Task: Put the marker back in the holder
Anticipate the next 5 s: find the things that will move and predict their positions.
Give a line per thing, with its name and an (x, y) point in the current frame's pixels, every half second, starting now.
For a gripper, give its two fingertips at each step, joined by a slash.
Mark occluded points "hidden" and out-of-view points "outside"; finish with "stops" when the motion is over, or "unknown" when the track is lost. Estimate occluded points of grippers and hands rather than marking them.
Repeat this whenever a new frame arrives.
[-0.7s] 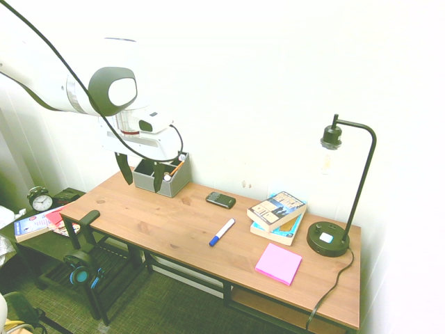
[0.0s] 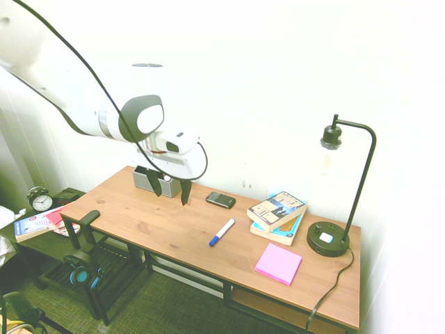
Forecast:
white marker with blue cap: (222, 232) (222, 232) (222, 232) (222, 232) (222, 232) (212, 225) (146, 163) (126, 147) (131, 160) (133, 167) (139, 172)
gripper: (185, 202)/(162, 194) (205, 236)/(182, 227) (218, 247)/(195, 238) (222, 243)/(205, 235) (220, 238)/(213, 235) (206, 226)/(204, 225) (132, 155)/(131, 153) (124, 144)/(124, 143) (127, 161)/(126, 160) (129, 162)/(129, 161) (135, 158)/(133, 152)

